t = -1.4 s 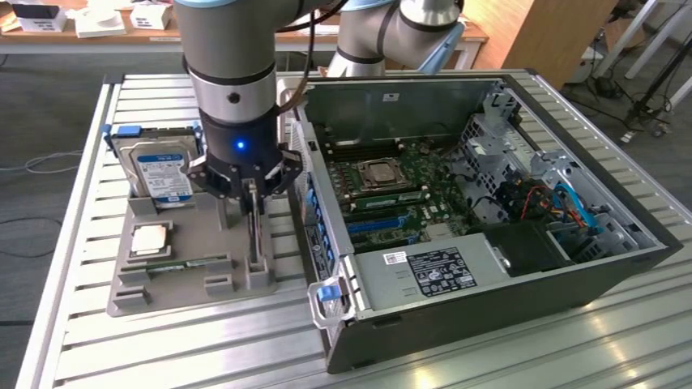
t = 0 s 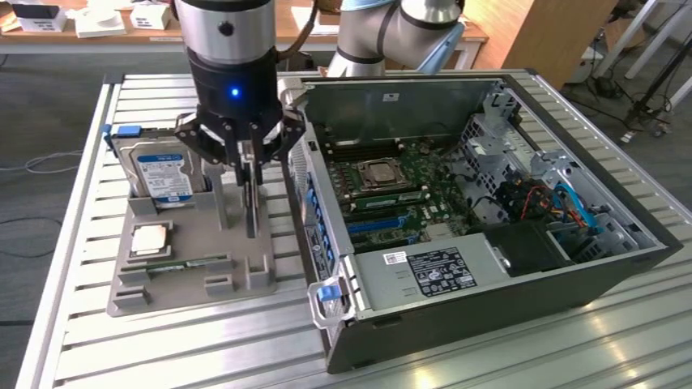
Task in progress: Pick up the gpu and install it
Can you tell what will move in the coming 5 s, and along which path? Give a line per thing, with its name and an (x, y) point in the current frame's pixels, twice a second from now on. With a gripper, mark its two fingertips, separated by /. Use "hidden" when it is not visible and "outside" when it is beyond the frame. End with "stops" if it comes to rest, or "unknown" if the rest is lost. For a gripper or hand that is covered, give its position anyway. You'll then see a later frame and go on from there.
graphics card: (250, 194) (249, 181) (248, 167) (247, 151) (244, 135) (243, 116) (244, 105) (247, 101) (250, 96) (252, 92) (266, 90)
gripper: (258, 178)/(244, 179) (257, 165)/(242, 166) (256, 152)/(240, 153) (254, 137)/(238, 138) (253, 121)/(236, 121) (251, 103)/(233, 103) (250, 84)/(231, 84) (249, 78)/(230, 78) (251, 78)/(232, 78) (259, 78)/(240, 78) (271, 77)/(253, 77)

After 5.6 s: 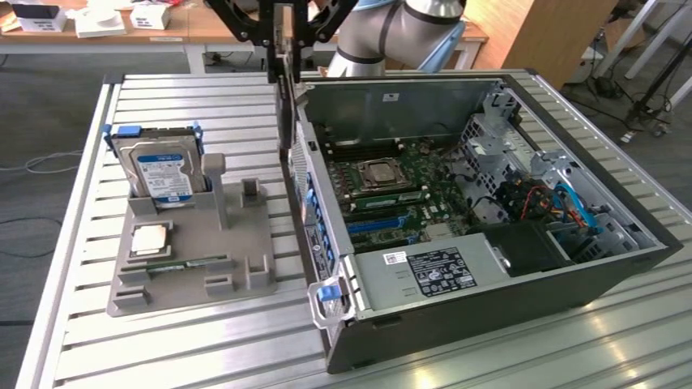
graphics card: (285, 90) (300, 89) (315, 89) (329, 88) (344, 87) (361, 86) (376, 86) (390, 85) (404, 85) (418, 84) (426, 84)
gripper: (291, 77)/(274, 77) (306, 77)/(289, 77) (321, 76)/(304, 76) (334, 77)/(317, 76) (351, 77)/(335, 77) (365, 77)/(349, 76) (379, 76)/(363, 76) (394, 76)/(378, 76) (408, 76)/(393, 76) (423, 75)/(408, 75) (438, 75)/(423, 75)

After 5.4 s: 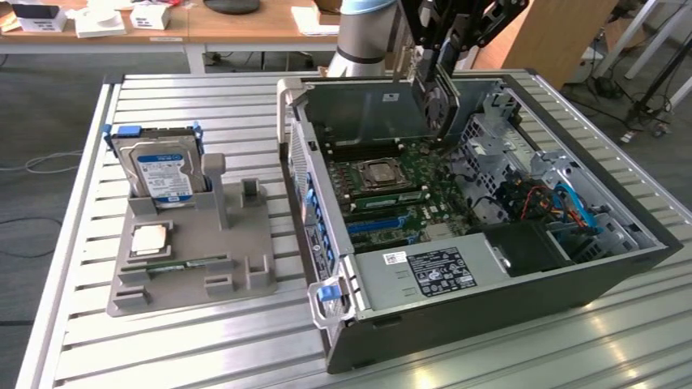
graphics card: (431, 84) (431, 84) (431, 84) (431, 84) (430, 84) (427, 84) (424, 84) (422, 84) (420, 85) stops

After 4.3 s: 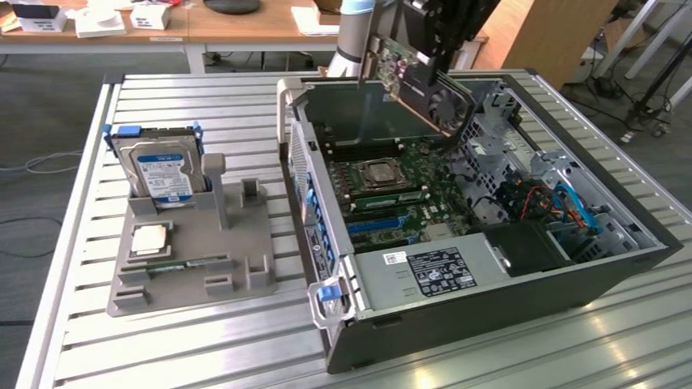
graphics card: (418, 85) (416, 86) (414, 87) (412, 88) (410, 90) (408, 92) (406, 94) (404, 96) (402, 98) stops
gripper: (432, 75)/(423, 79) (431, 76)/(422, 81) (429, 77)/(422, 83) (428, 78)/(421, 84) (426, 79)/(421, 86) (424, 81)/(421, 88) (423, 82)/(421, 90) (421, 84)/(420, 92) (420, 85)/(420, 94) stops

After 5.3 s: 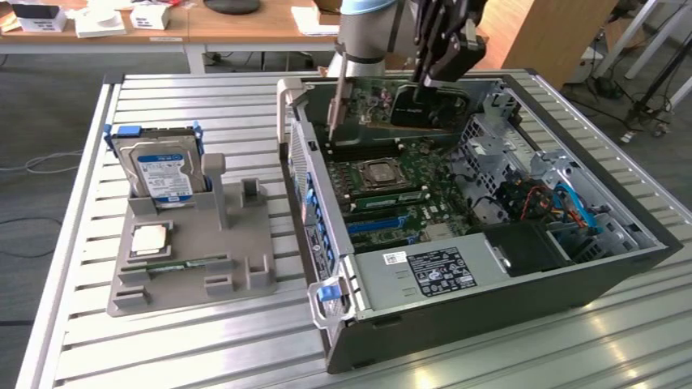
graphics card: (399, 104) (399, 106) (399, 107) (400, 108) (399, 112) (399, 115) (398, 119) (397, 123) (398, 125) stops
gripper: (417, 90)/(420, 99) (416, 91)/(420, 100) (415, 91)/(420, 100) (418, 92)/(422, 101) (418, 92)/(423, 101) (416, 96)/(421, 105) (414, 102)/(419, 111) (412, 108)/(417, 117) (413, 109)/(418, 118) (419, 109)/(424, 118) (419, 109)/(424, 118)

